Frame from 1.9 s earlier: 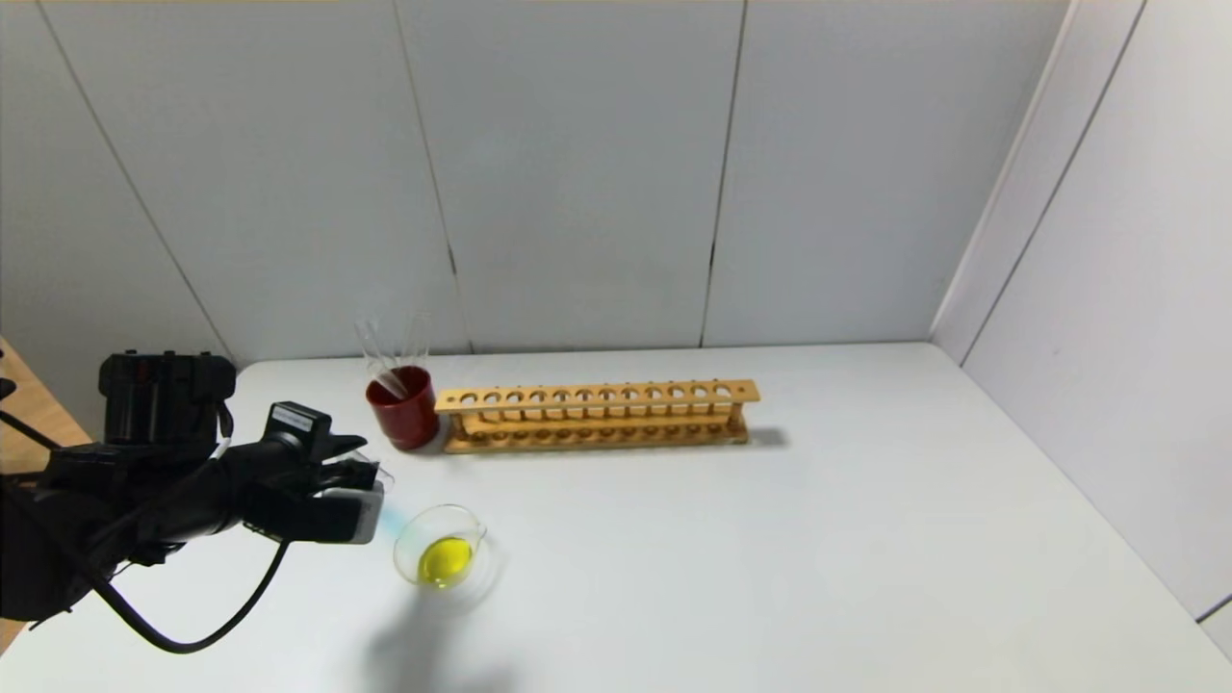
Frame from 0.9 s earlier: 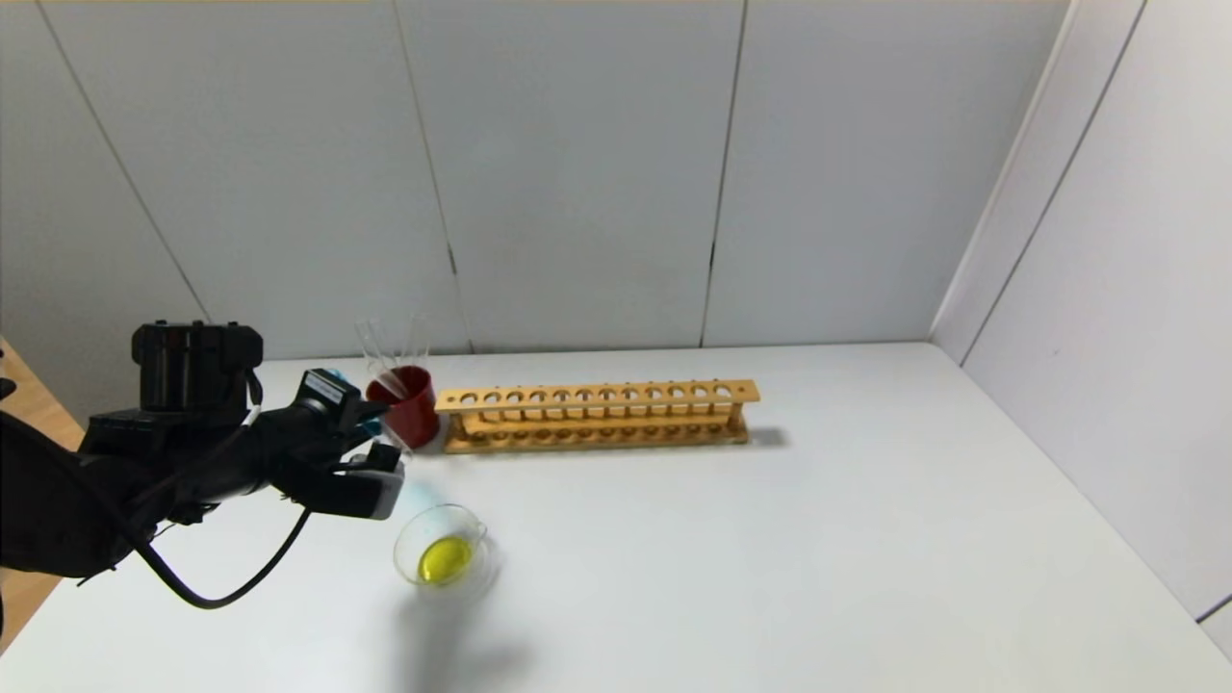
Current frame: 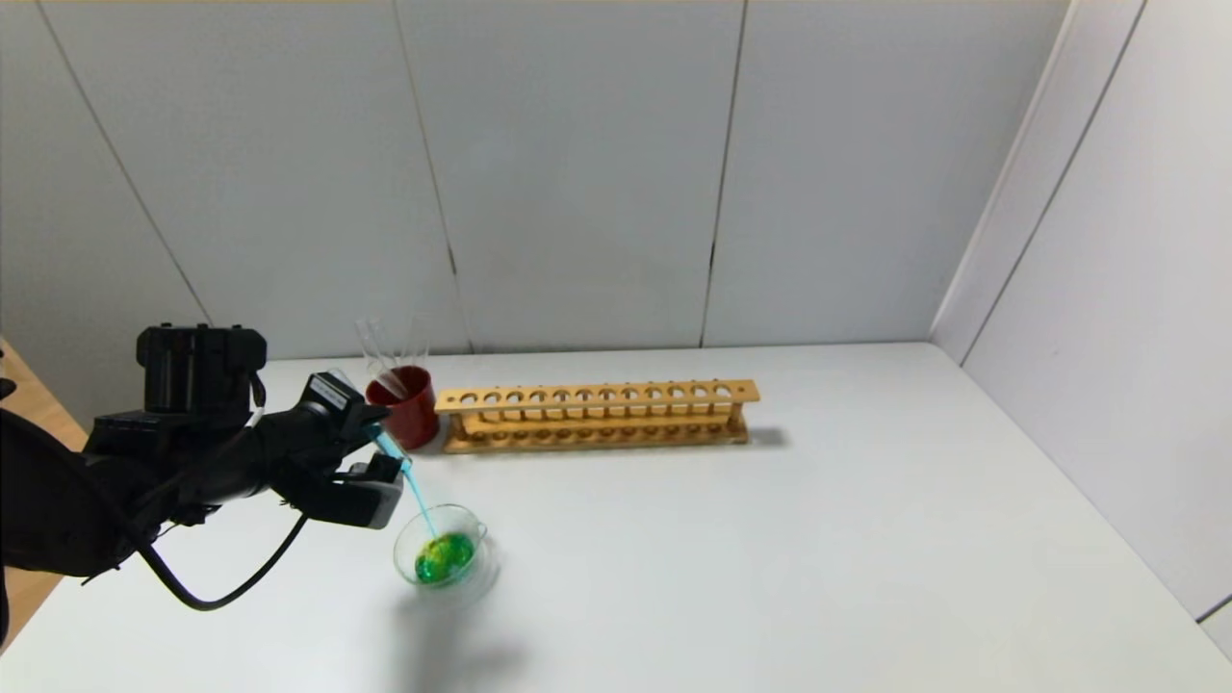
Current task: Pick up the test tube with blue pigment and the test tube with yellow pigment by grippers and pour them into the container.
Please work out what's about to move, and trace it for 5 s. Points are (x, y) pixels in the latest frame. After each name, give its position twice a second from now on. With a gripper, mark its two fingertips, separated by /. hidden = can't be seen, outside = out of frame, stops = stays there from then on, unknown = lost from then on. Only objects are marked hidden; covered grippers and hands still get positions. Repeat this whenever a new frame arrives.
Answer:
test tube with blue pigment: (372, 418) (372, 418) (372, 418) (373, 415) (375, 413) (376, 414) (378, 413) (365, 388) (321, 320) (288, 272) (284, 264)
robot's left gripper: (386, 420)/(381, 432) (387, 420)/(381, 432) (386, 422)/(380, 433) (400, 432)/(393, 442) (397, 421)/(390, 430) (393, 419)/(385, 428) (398, 416)/(389, 424) (395, 425)/(386, 433) (369, 346)/(368, 360) (299, 253)/(308, 266) (292, 243)/(304, 244)

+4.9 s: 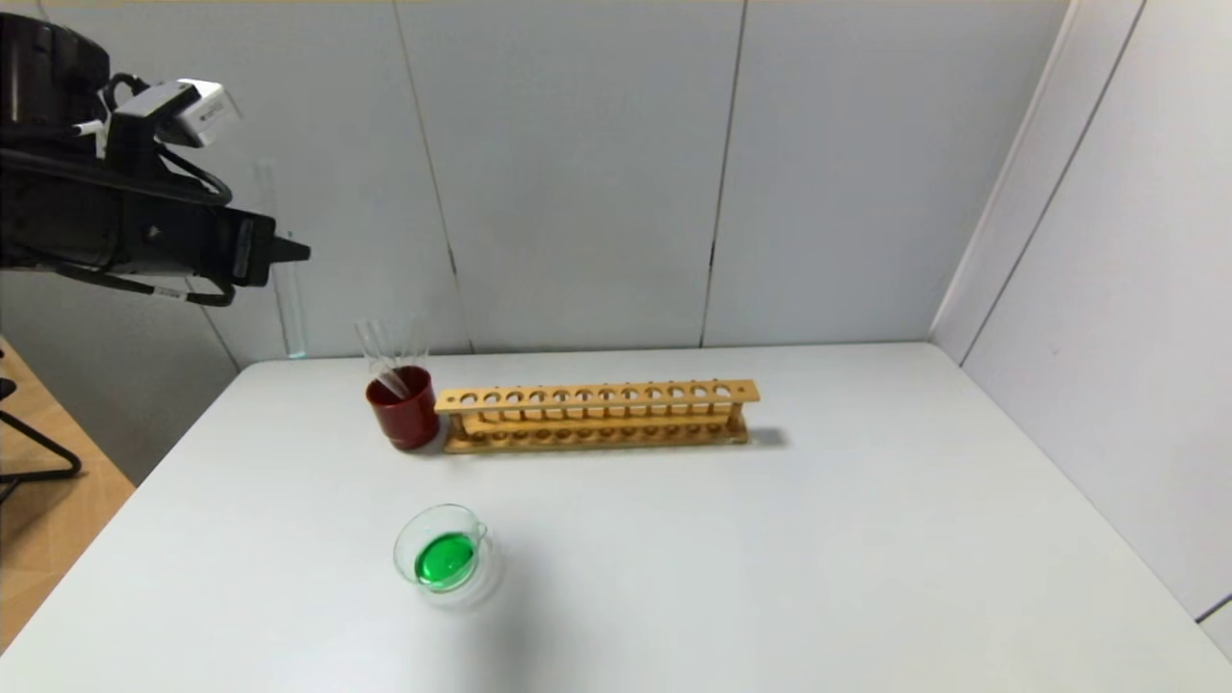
test tube with blue pigment: (281, 262) (294, 269) (317, 295) (338, 320) (356, 343) (371, 358) (375, 380) (375, 391) stops
robot's left gripper: (290, 254)/(303, 257) (297, 261)/(309, 259) (323, 282)/(333, 280) (337, 313)/(347, 311) (349, 327)/(359, 325) (363, 341)/(373, 340) (365, 347)/(378, 345) (344, 341)/(397, 332) (308, 281)/(379, 270) (112, 205)/(227, 195) outside

